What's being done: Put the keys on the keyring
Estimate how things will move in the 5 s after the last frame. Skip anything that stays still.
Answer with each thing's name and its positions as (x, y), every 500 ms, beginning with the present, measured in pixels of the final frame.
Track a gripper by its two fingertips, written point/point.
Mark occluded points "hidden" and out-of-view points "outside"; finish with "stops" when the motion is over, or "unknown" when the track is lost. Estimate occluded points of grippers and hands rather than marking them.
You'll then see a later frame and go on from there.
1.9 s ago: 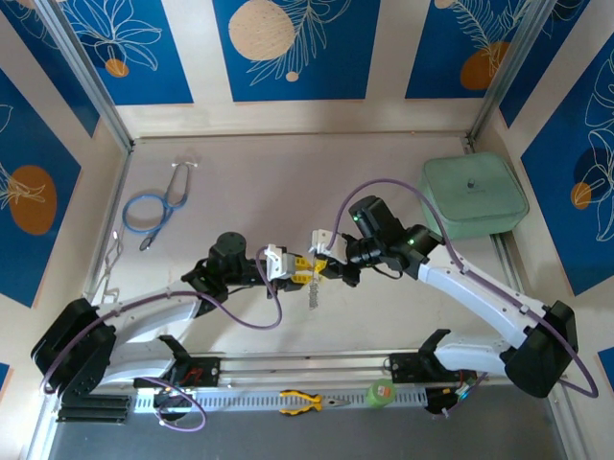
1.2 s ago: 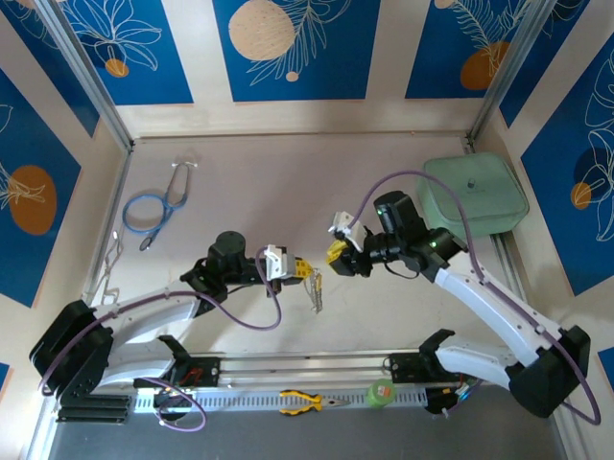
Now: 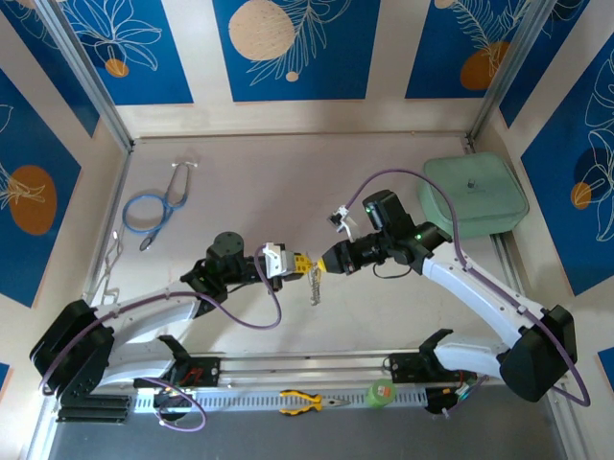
robot's right gripper: (323, 258)/(324, 258) (325, 256)/(325, 256) (331, 247)/(337, 244) (325, 263)/(327, 257) (329, 261)/(331, 255) (325, 263)/(325, 263) (323, 258)/(323, 258) (324, 260)/(324, 259) (328, 261)/(331, 252) (324, 262)/(326, 254) (324, 264)/(325, 262)

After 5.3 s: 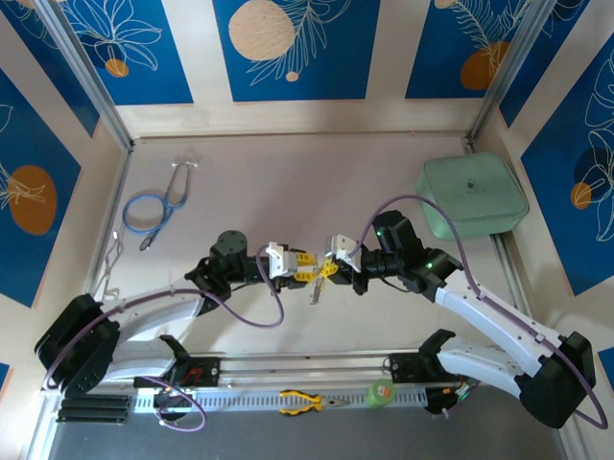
robot's right gripper: (326, 263)/(326, 263) (325, 260)/(325, 259) (322, 262)/(322, 259) (324, 261)/(326, 253) (322, 260)/(322, 258) (322, 259)/(322, 259) (321, 262)/(321, 261) (331, 255)/(334, 247) (328, 261)/(332, 254) (327, 261)/(329, 259) (329, 259)/(329, 259)

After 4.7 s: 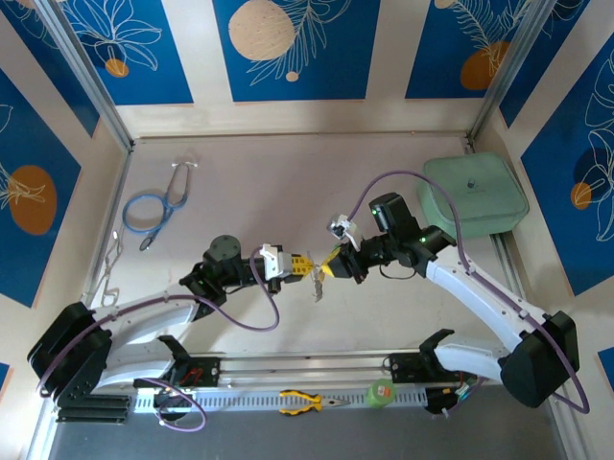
robot's right gripper: (327, 261)/(327, 261) (325, 260)/(325, 260) (335, 255)/(339, 248) (330, 267)/(332, 260) (325, 263)/(326, 258) (326, 263)/(326, 262) (325, 260)/(325, 260) (324, 264)/(324, 263) (328, 264)/(330, 255) (327, 274)/(332, 262) (323, 277)/(328, 262)

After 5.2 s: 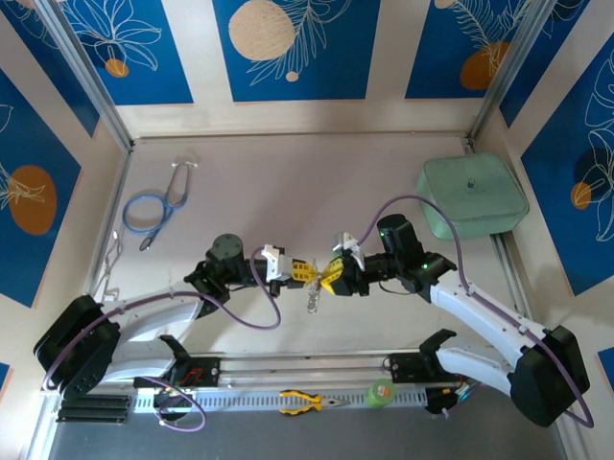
metal plate keyring with small rings: (314, 287) (316, 288) (319, 290) (314, 287) (308, 283) (288, 273) (270, 265) (288, 277) (299, 286) stops
yellow-headed key: (313, 280) (315, 279) (317, 277) (314, 274) (310, 270) (293, 261) (282, 260) (312, 286) (330, 300) stops
robot's left gripper: (318, 276)/(318, 277) (318, 276)/(318, 277) (317, 279)/(317, 280) (316, 279)/(316, 279) (314, 267)/(315, 284) (261, 218)/(284, 242) (216, 203)/(248, 214) (238, 207)/(268, 219) (243, 207)/(273, 220) (231, 214)/(260, 217) (228, 219)/(256, 219)
robot's right gripper: (324, 275)/(326, 268) (329, 269)/(329, 268) (327, 266)/(327, 265) (328, 265)/(328, 264) (326, 261)/(327, 260) (298, 253)/(298, 253) (279, 240)/(279, 240) (327, 290)/(327, 289) (340, 292)/(341, 284) (328, 303)/(332, 293) (327, 296)/(329, 289)

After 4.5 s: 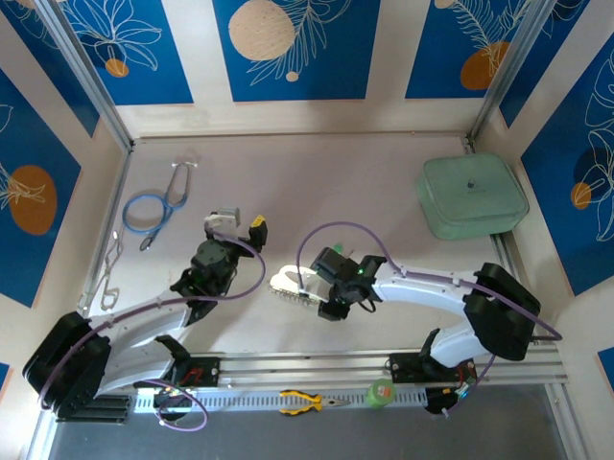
yellow-headed key: (329, 303) (329, 303) (330, 303) (333, 304) (335, 307) (334, 310) (334, 312) (334, 310) (333, 305) (323, 293) (308, 289)
robot's left gripper: (232, 214)/(261, 217) (228, 219)/(256, 219) (226, 218)/(254, 218) (225, 218)/(253, 218) (225, 217)/(253, 217) (227, 217)/(255, 219) (229, 217)/(256, 219) (229, 216)/(256, 218) (229, 216)/(256, 218) (235, 210)/(257, 220) (284, 255)/(287, 263)
robot's right gripper: (328, 302)/(331, 293) (327, 296)/(329, 289) (338, 288)/(338, 287) (331, 289)/(331, 289) (335, 294)/(339, 286) (334, 276)/(338, 267) (333, 299)/(330, 290) (333, 294)/(331, 289) (330, 291)/(330, 290) (322, 264)/(322, 263) (314, 264)/(314, 264)

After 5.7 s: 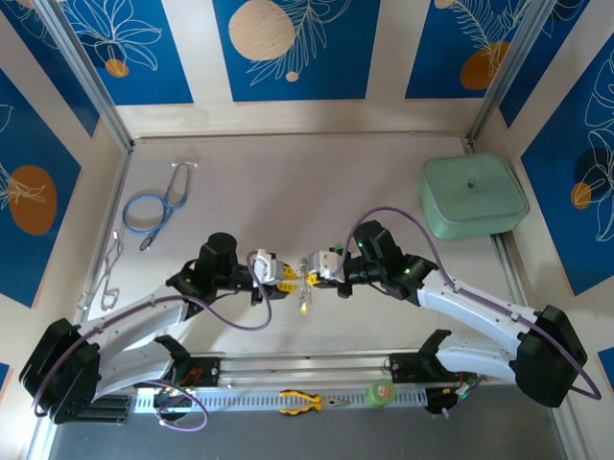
metal plate keyring with small rings: (304, 282) (303, 286) (301, 287) (300, 286) (298, 285) (307, 281) (305, 277) (291, 267) (281, 287) (281, 294) (285, 299)
yellow-headed key: (303, 306) (303, 301) (299, 293) (296, 291) (294, 289) (306, 285) (299, 281) (288, 274) (278, 288) (281, 295) (286, 303)
robot's left gripper: (299, 280)/(299, 288) (300, 278)/(300, 286) (300, 279)/(301, 280) (302, 279)/(302, 280) (300, 273)/(300, 274) (304, 271)/(304, 272) (302, 264)/(302, 265) (283, 255)/(284, 255) (277, 276)/(278, 275) (280, 286)/(281, 285) (282, 291)/(283, 291)
robot's right gripper: (310, 269)/(310, 268) (309, 272)/(309, 272) (308, 270)/(308, 270) (309, 270)/(309, 270) (320, 257)/(321, 252) (313, 266)/(315, 258) (320, 261)/(322, 253) (293, 279)/(293, 277) (283, 278)/(284, 274) (291, 280)/(293, 273) (287, 282)/(289, 275)

